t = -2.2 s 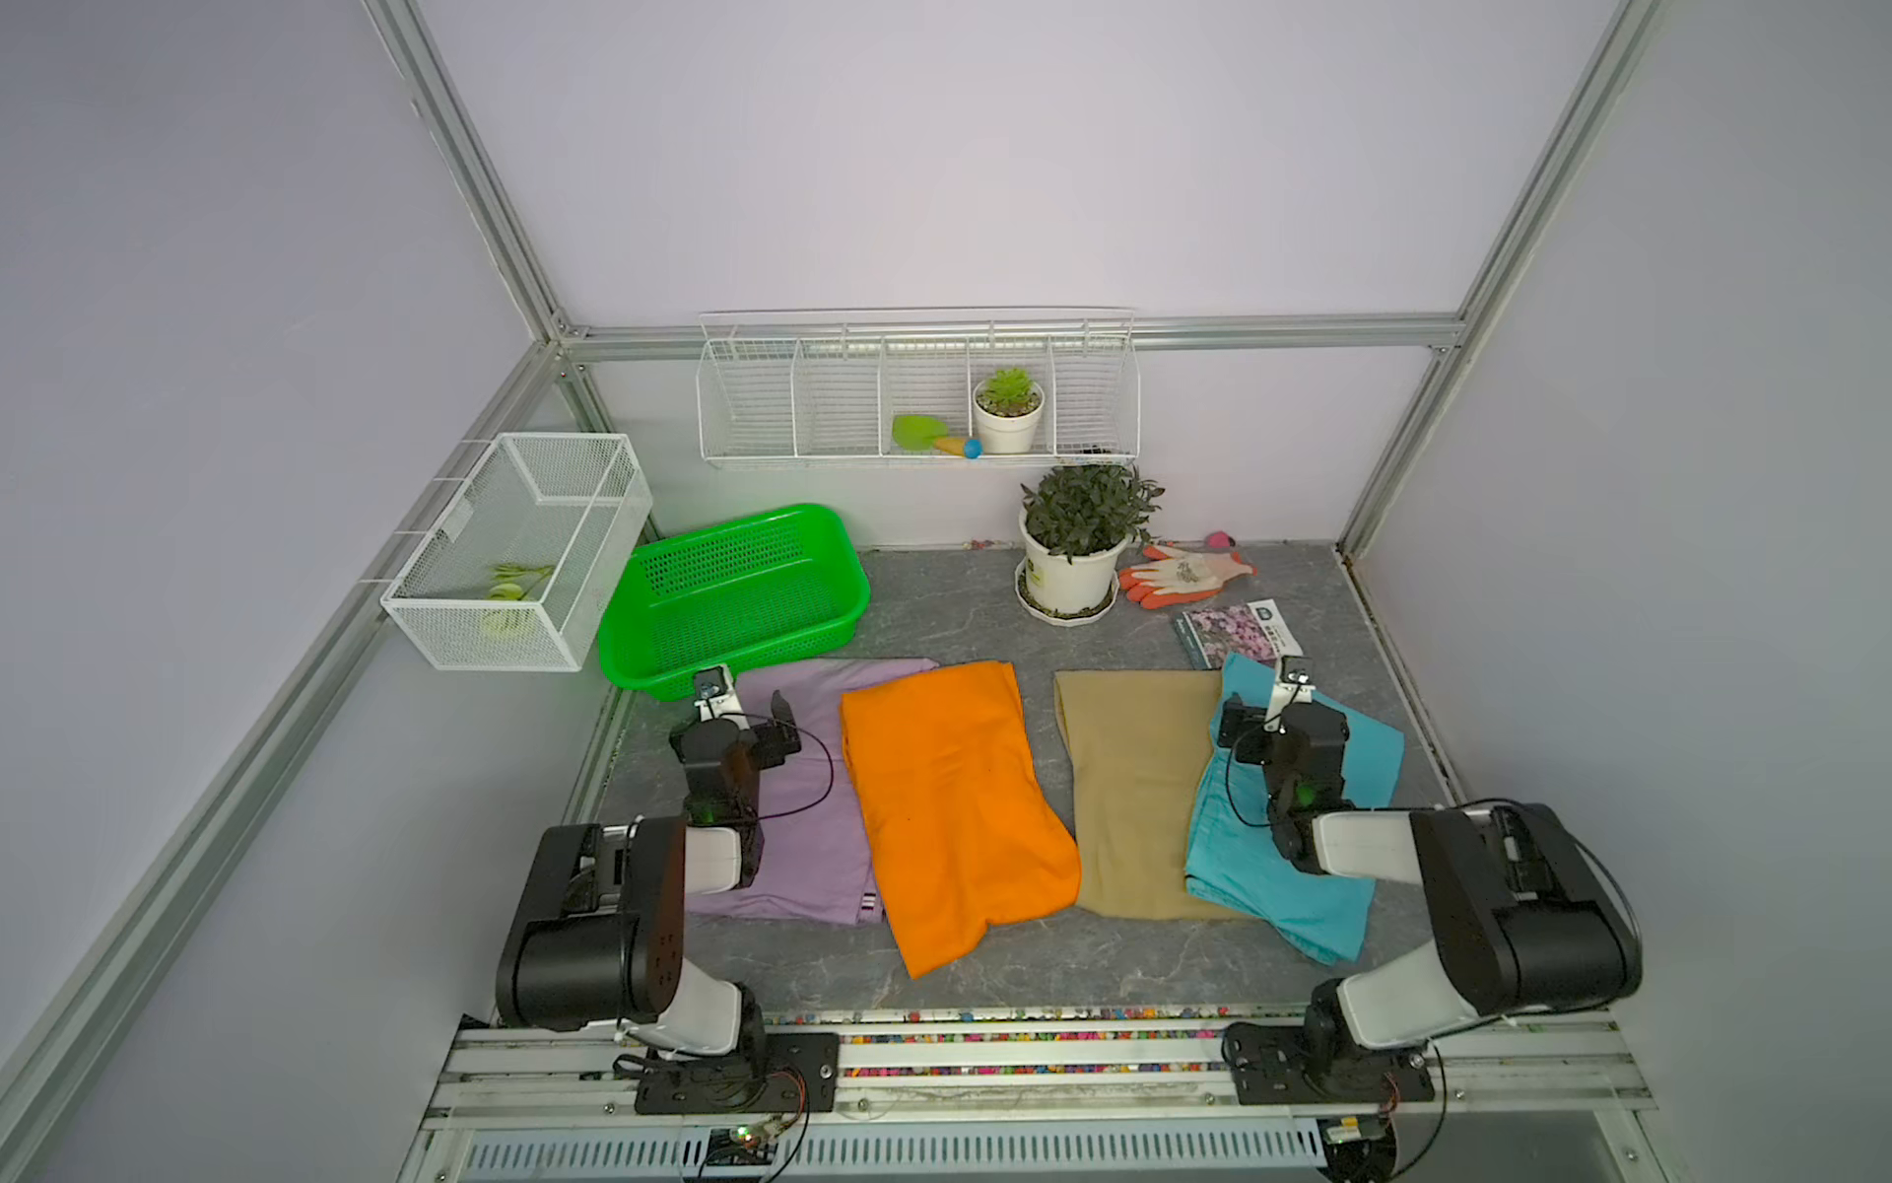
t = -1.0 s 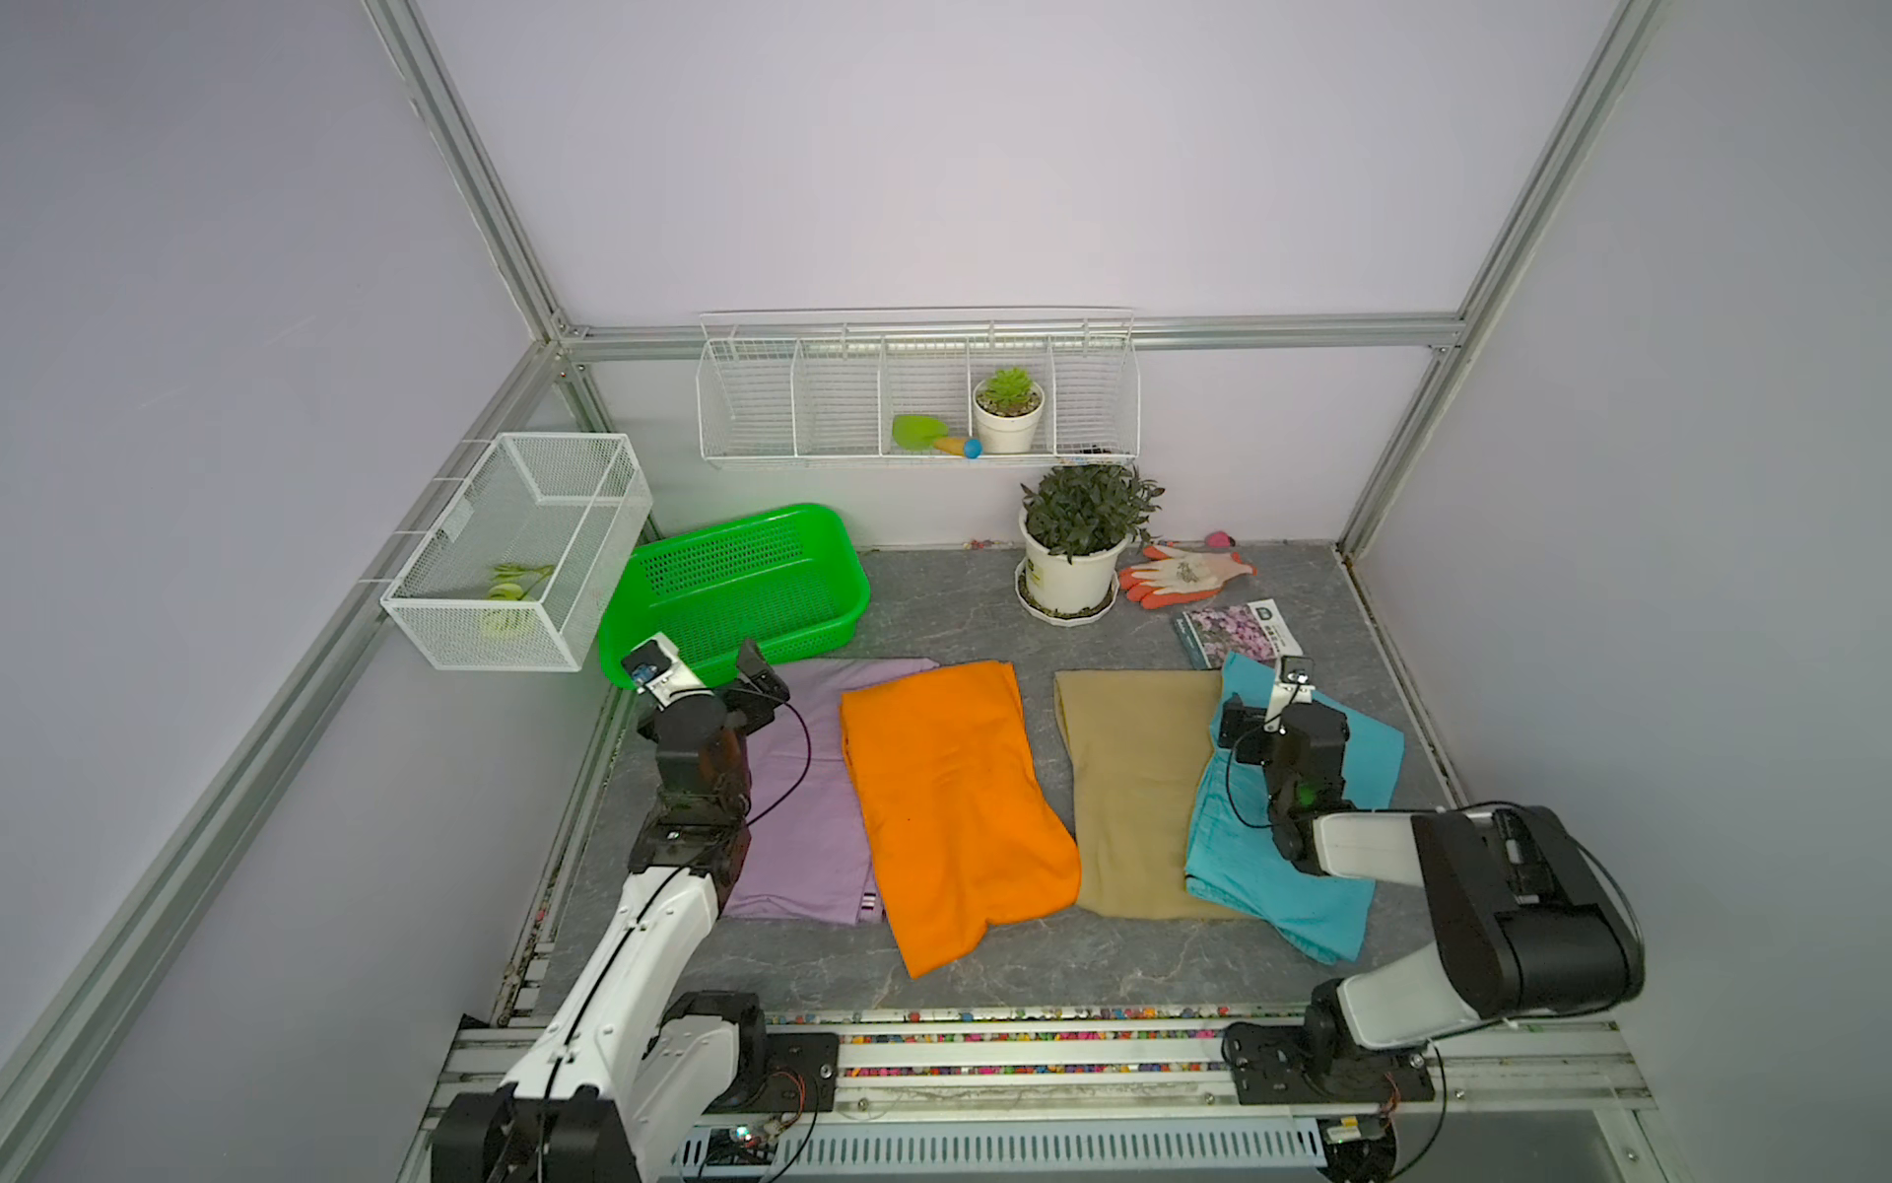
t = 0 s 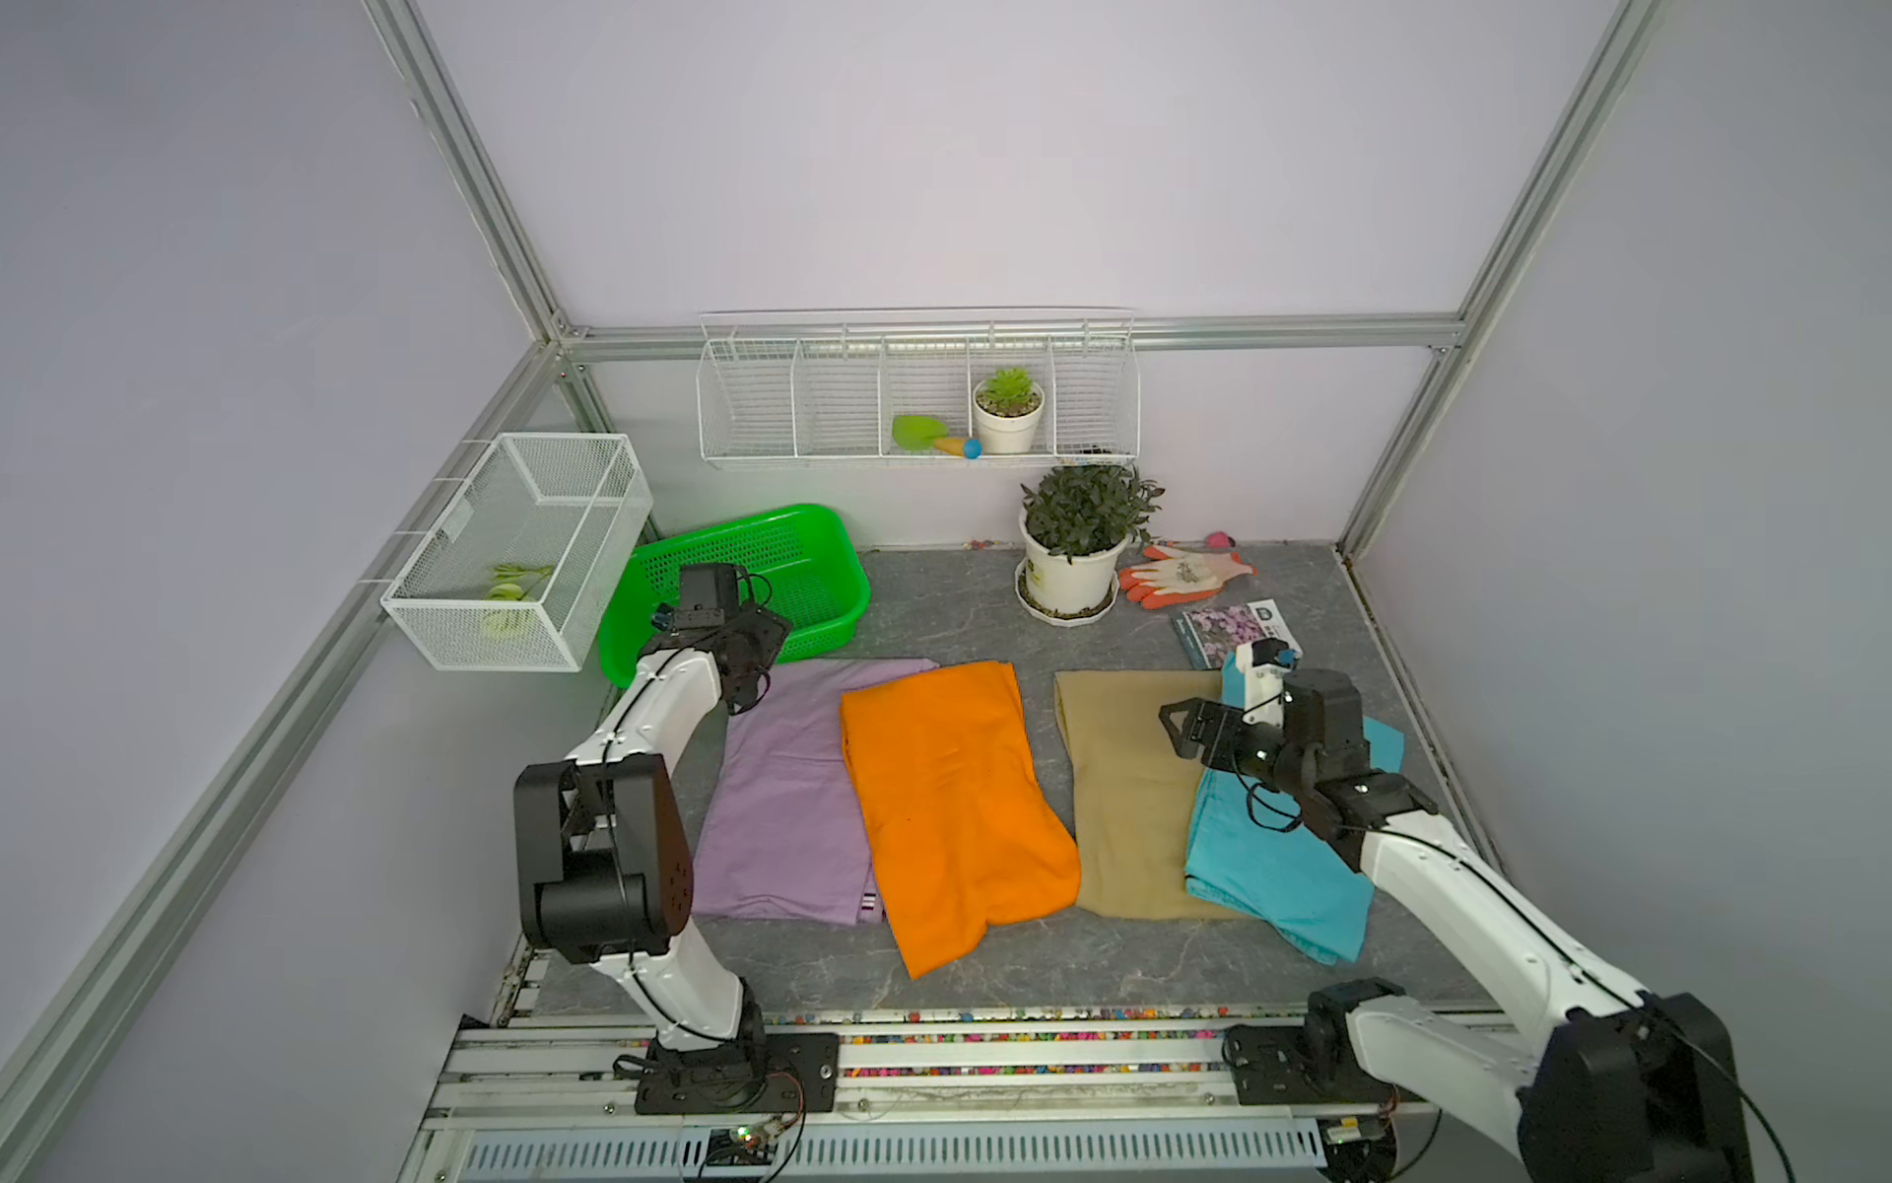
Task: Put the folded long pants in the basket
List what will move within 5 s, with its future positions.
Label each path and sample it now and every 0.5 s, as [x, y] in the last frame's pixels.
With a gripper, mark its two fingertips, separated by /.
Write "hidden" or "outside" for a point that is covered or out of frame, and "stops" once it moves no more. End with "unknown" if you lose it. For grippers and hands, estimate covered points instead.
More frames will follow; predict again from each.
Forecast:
green plastic basket: [733, 597] [733, 592] [766, 580] [796, 572] [913, 668] [983, 721] [986, 717] [1020, 713] [1086, 708] stops
left gripper: [775, 615]/[754, 612] [762, 615]/[744, 607] [757, 608]/[740, 602] [761, 620]/[749, 610] [893, 716]/[882, 702] [984, 764]/[969, 748] [940, 762]/[906, 749] [897, 792]/[856, 781] [911, 847]/[882, 830] [874, 879]/[845, 859] [842, 887]/[819, 872]
right gripper: [1162, 710]/[1182, 748] [1149, 737]/[1173, 775] [1147, 742]/[1171, 781] [1149, 747]/[1173, 786] [1163, 739]/[1181, 774] [1161, 730]/[1182, 763] [1140, 731]/[1153, 754] [1167, 714]/[1166, 730] [1236, 679]/[1234, 696] [1173, 667]/[1197, 695] [1105, 670]/[1137, 699]

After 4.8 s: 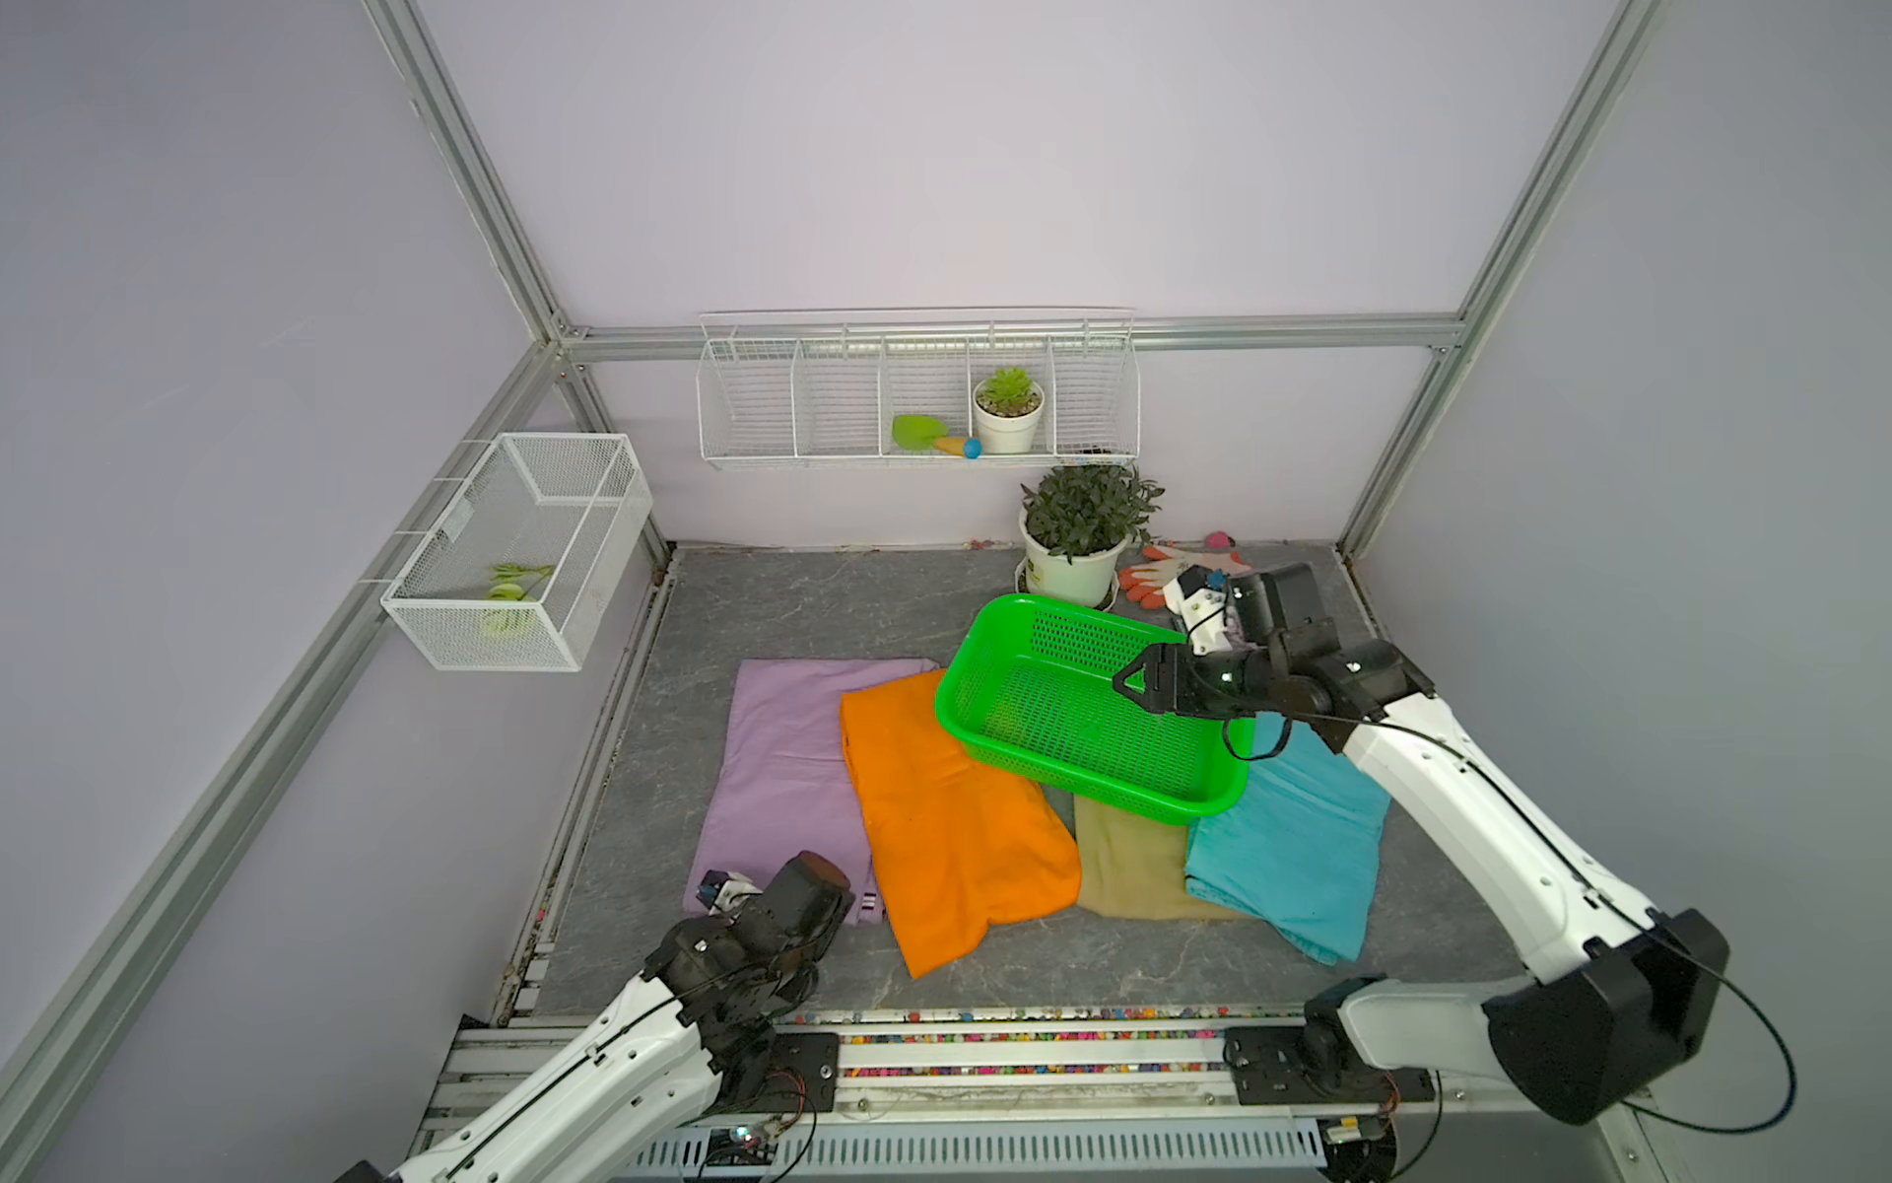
purple folded pants: [804, 790] [801, 787] [769, 775] [769, 775] [769, 775] [769, 775] [769, 775] [769, 777] [766, 781] [763, 781] [804, 725]
left gripper: [846, 893]/[819, 875] [837, 878]/[819, 867] [748, 858]/[727, 843] [750, 858]/[722, 840] [752, 858]/[722, 840] [757, 857]/[724, 840] [757, 855]/[721, 840] [757, 855]/[721, 840] [757, 855]/[721, 840] [757, 855]/[721, 840] [786, 819]/[745, 799]
right gripper: [1115, 677]/[1144, 704] [1091, 660]/[1126, 692] [964, 710]/[990, 733] [843, 695]/[867, 724] [840, 651]/[862, 683] [876, 659]/[892, 689] [867, 638]/[887, 667] [871, 662]/[885, 687] [863, 677]/[878, 698] [860, 677]/[872, 689] [911, 630]/[919, 645]

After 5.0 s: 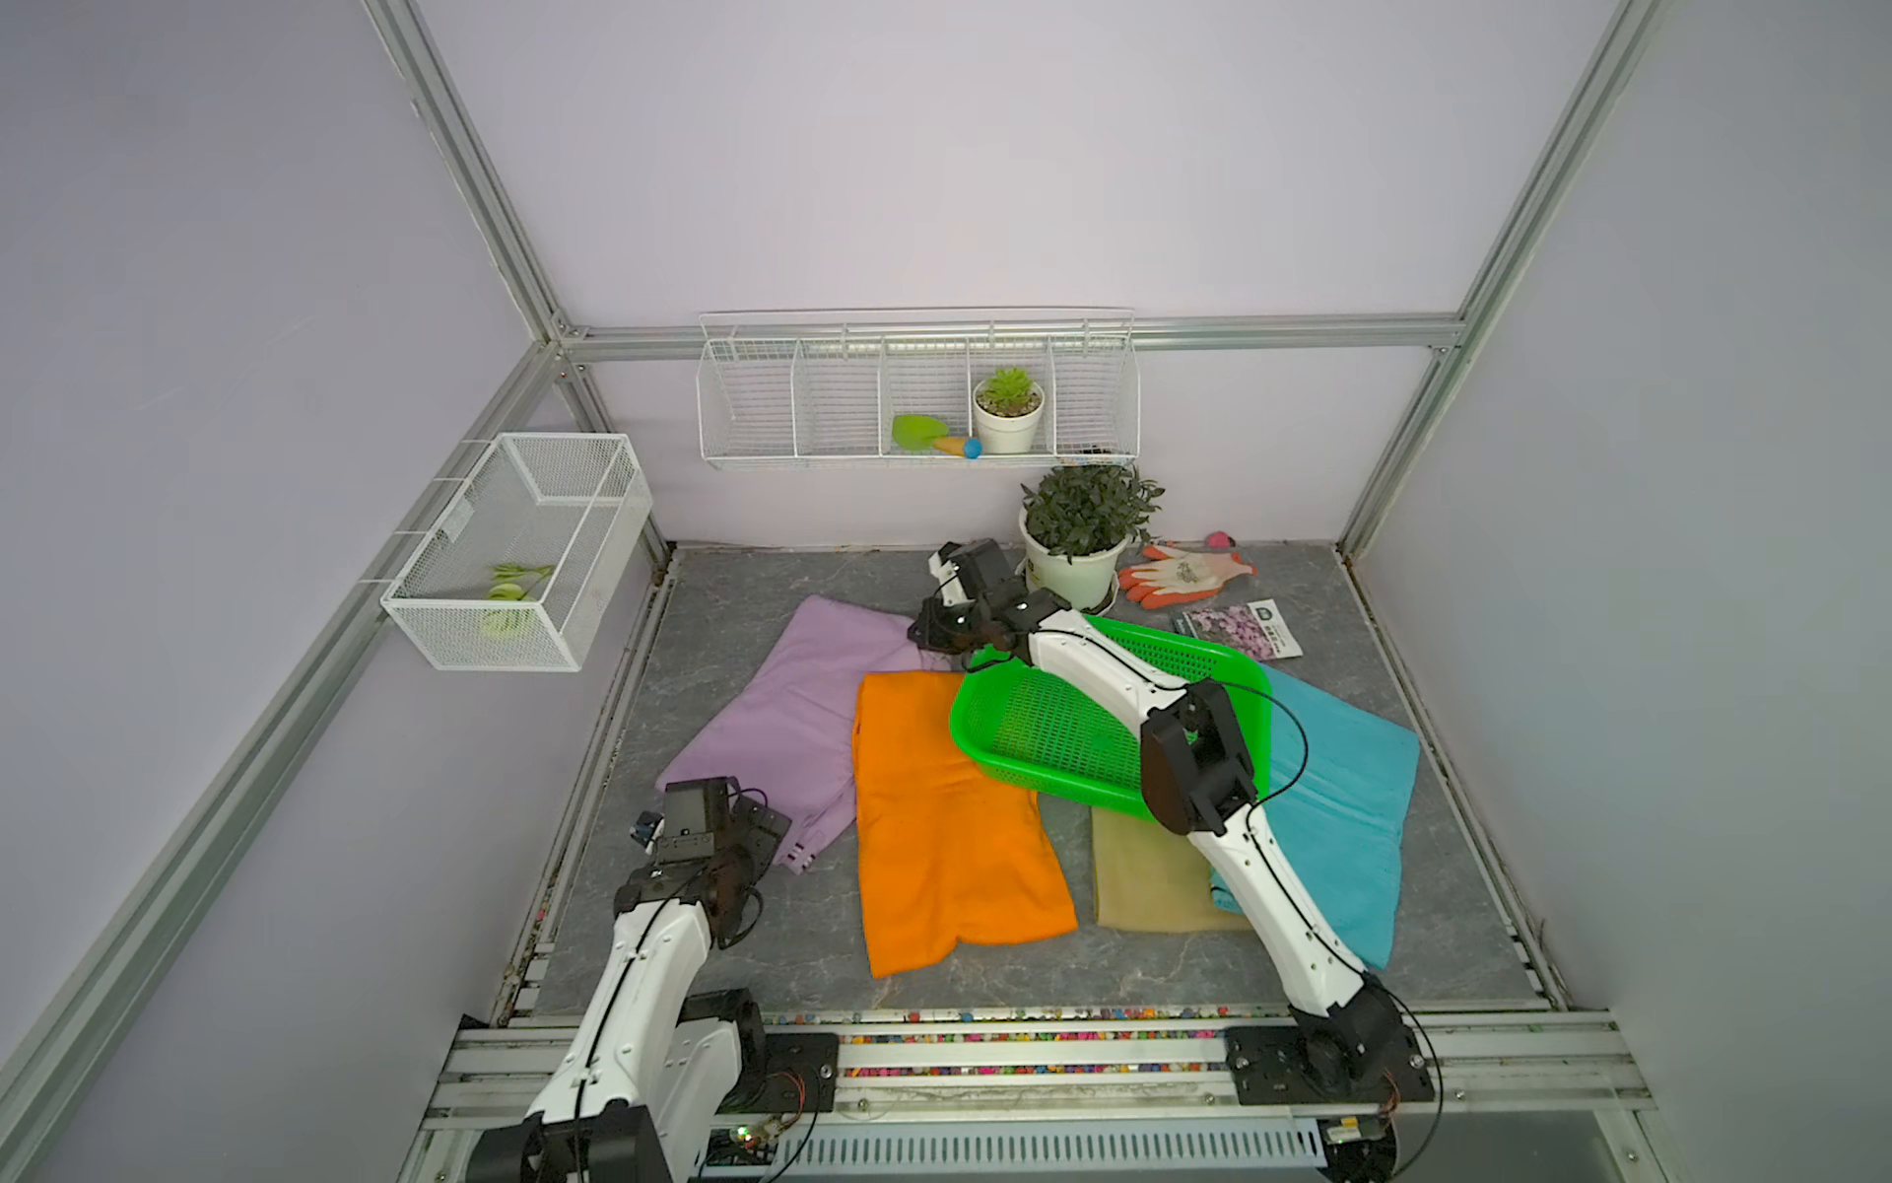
purple folded pants: [804, 725] [848, 674] [849, 673] [854, 669] [847, 656] [828, 648] [817, 627] [903, 640] [1091, 653] [1141, 689] [1139, 700]
left gripper: [786, 819]/[745, 799] [796, 775]/[758, 748] [808, 726]/[776, 709] [800, 720]/[782, 707] [778, 696]/[763, 684] [751, 687]/[737, 673] [727, 676]/[713, 661] [781, 674]/[767, 659] [964, 622]/[953, 607] [1020, 642]/[1014, 624] [1017, 652]/[1011, 634]
right gripper: [911, 630]/[919, 645] [954, 604]/[963, 619] [948, 606]/[957, 621] [944, 604]/[953, 619] [928, 588]/[937, 603] [915, 580]/[927, 595] [921, 544]/[933, 559] [1051, 603]/[1063, 618] [1242, 685]/[1251, 702] [1250, 751]/[1256, 769] [1243, 775]/[1251, 792]

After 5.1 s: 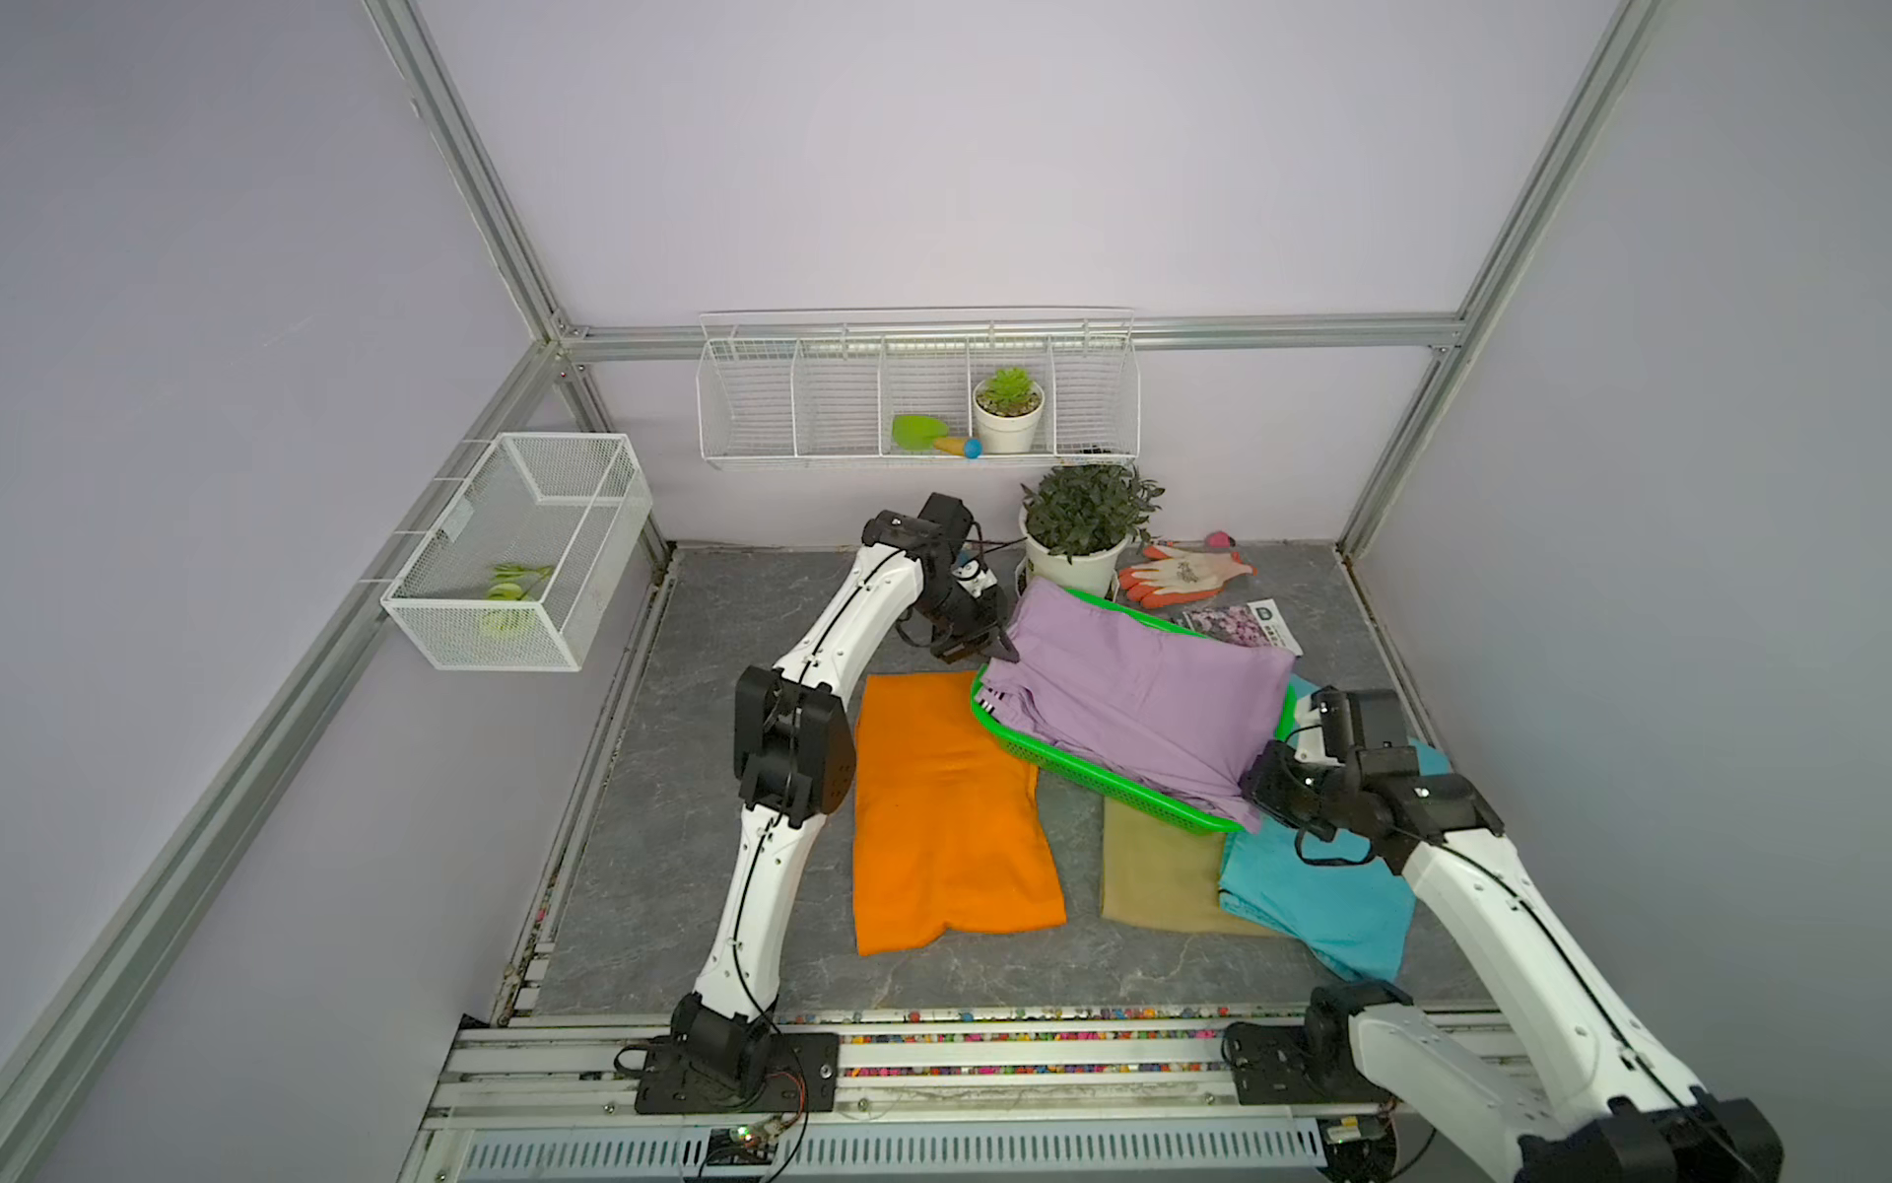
orange folded pants: [952, 813] [952, 813] [952, 813] [952, 813] [948, 809] [924, 784] [876, 761] [840, 764] stops
left gripper: [1017, 654]/[1011, 636] [1032, 654]/[1020, 630] [970, 606]/[961, 574] [934, 878]/[902, 840] [921, 915]/[887, 885] [851, 865]/[834, 845] [769, 787]/[756, 772] [735, 782]/[715, 767] [761, 787]/[732, 763] [801, 814]/[780, 780] [780, 815]/[761, 788]
right gripper: [1242, 778]/[1250, 796] [1233, 784]/[1248, 807] [1250, 739]/[1256, 772] [1171, 719]/[1191, 757] [1148, 711]/[1172, 753] [1146, 721]/[1170, 765] [1092, 750]/[1121, 791] [971, 769]/[1007, 810] [924, 713]/[953, 749] [922, 657]/[944, 690] [909, 671]/[927, 702]

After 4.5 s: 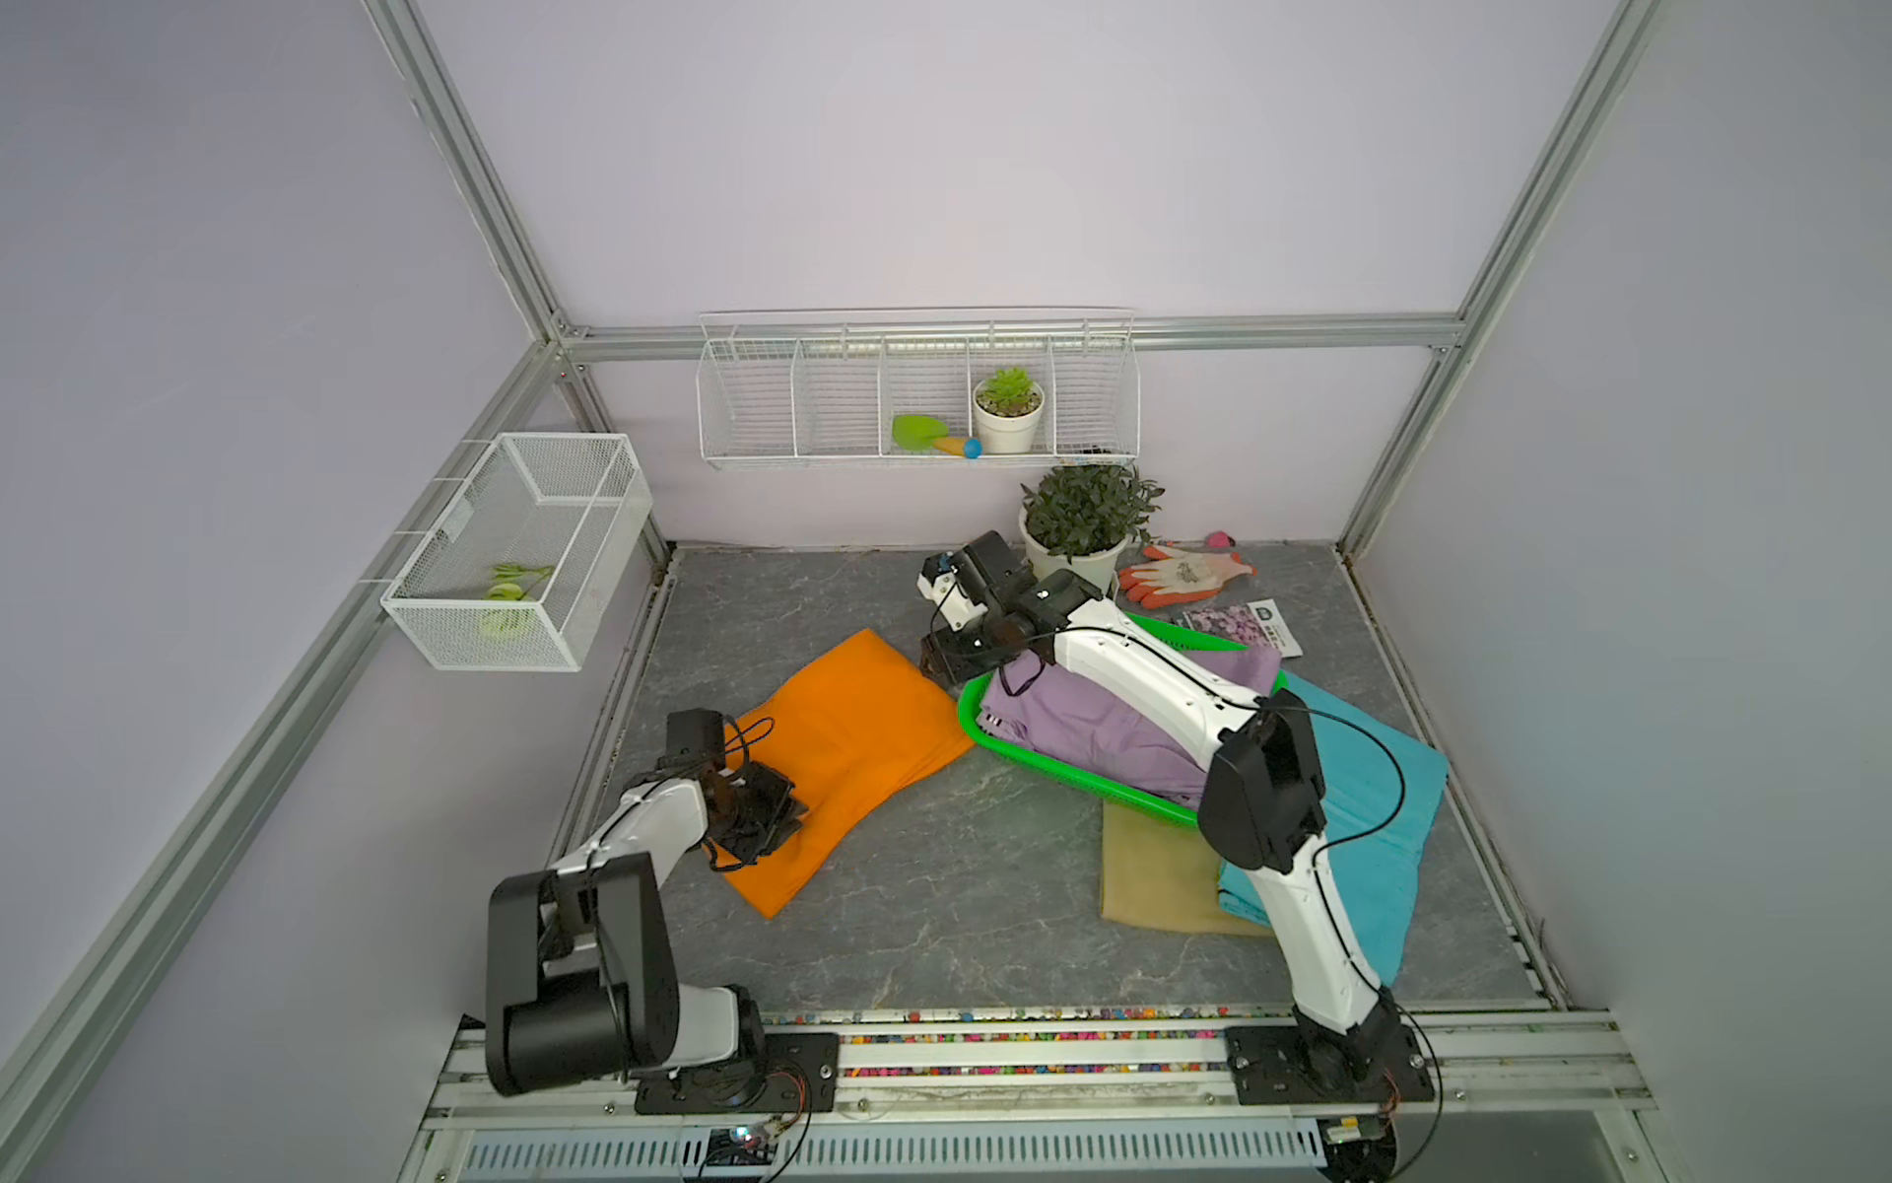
green plastic basket: [1123, 710] [1125, 708] [1126, 707] [1139, 705] [1160, 702] stops
purple folded pants: [1123, 713] [1125, 711] [1126, 710] [1140, 709] [1164, 708] stops
orange folded pants: [837, 760] [826, 768] [816, 775] [832, 757] [858, 728] [876, 712] [879, 709] [871, 709] [848, 716] [920, 659] [1088, 641]
left gripper: [804, 816]/[783, 781] [778, 815]/[759, 788] [754, 813]/[736, 796] [758, 801]/[736, 781] [765, 780]/[736, 756] [779, 759]/[746, 732] [806, 732]/[776, 704] [790, 727]/[773, 709] [755, 728]/[741, 711] [808, 688]/[794, 673] [973, 623]/[960, 606]
right gripper: [922, 654]/[943, 686] [909, 672]/[926, 703] [895, 690]/[910, 719] [913, 678]/[927, 703] [946, 648]/[959, 673] [970, 639]/[982, 660] [968, 641]/[980, 660] [950, 651]/[961, 665] [926, 656]/[938, 668] [1031, 610]/[1046, 624] [1211, 641]/[1219, 658]

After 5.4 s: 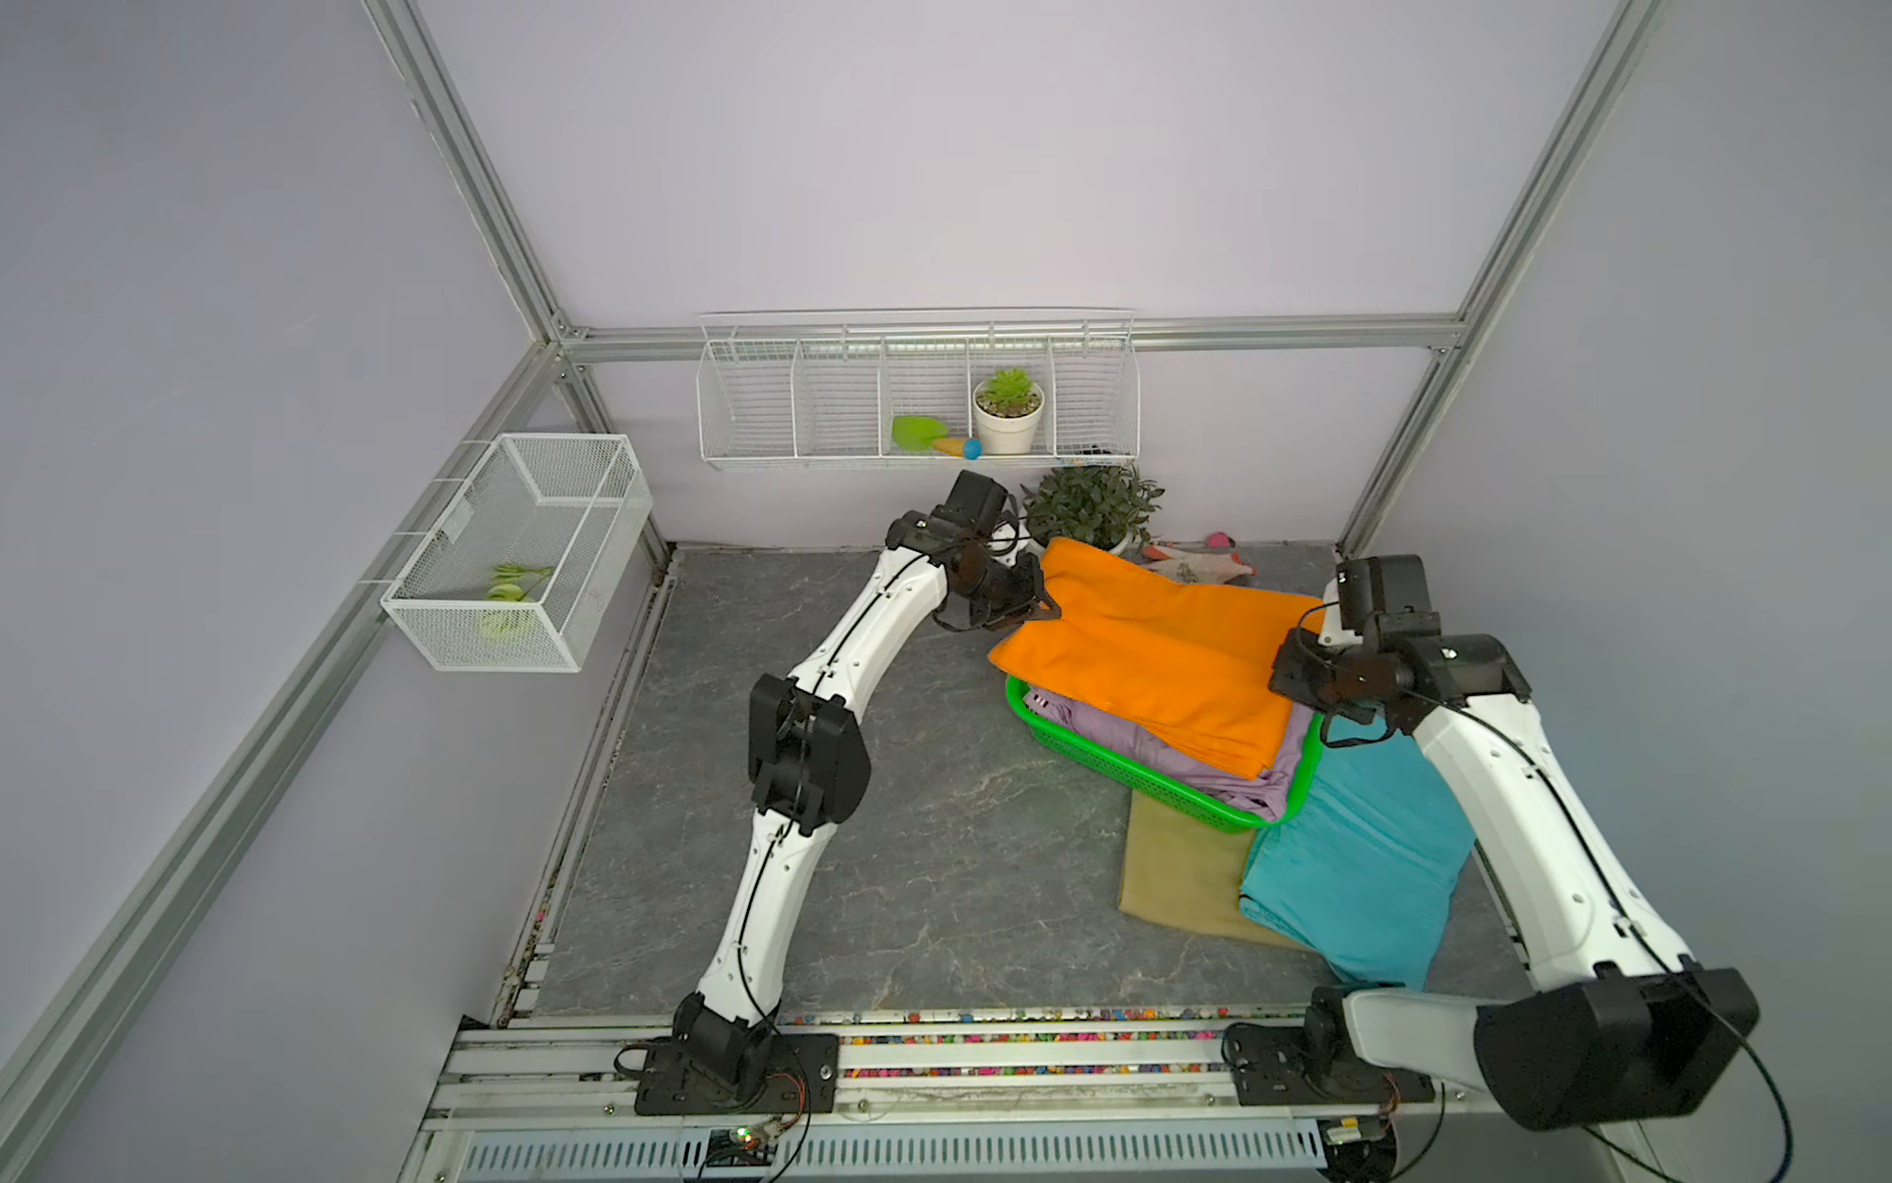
green plastic basket: [1168, 707] [1165, 707] [1165, 710] [1165, 710] [1165, 710] [1153, 710] [1082, 720] [934, 748] [902, 745] [902, 745] [872, 742]
orange folded pants: [1156, 654] [1165, 692] [1168, 707] [1168, 707] [1168, 707] [1155, 704] [1079, 713] [931, 751] [902, 748] [902, 748] [875, 748]
tan folded pants: [1218, 810] [1218, 810] [1218, 810] [1218, 810] [1218, 810] [1218, 810] [1218, 810] [1218, 810] [1218, 810] [1218, 810] [1141, 781]
turquoise folded pants: [1363, 840] [1363, 840] [1363, 840] [1363, 840] [1363, 840] [1363, 840] [1363, 840] [1363, 840] [1363, 840] [1363, 840] [1236, 849]
left gripper: [1055, 612]/[1044, 594] [1070, 636]/[1055, 615] [1076, 645]/[1061, 615] [1027, 591]/[1014, 558] [1048, 610]/[1026, 583] [1045, 633]/[1030, 619] [964, 648]/[951, 636] [818, 705]/[801, 690] [798, 683]/[772, 651] [857, 689]/[819, 662] [890, 701]/[837, 668]
right gripper: [1274, 668]/[1280, 689] [1274, 707]/[1283, 725] [1277, 739]/[1289, 760] [1272, 744]/[1301, 775] [1257, 743]/[1297, 783] [1249, 741]/[1289, 780] [1190, 751]/[1219, 779] [1051, 753]/[1066, 775] [1029, 704]/[1046, 731] [1150, 810]/[1162, 843] [1035, 787]/[1046, 816]

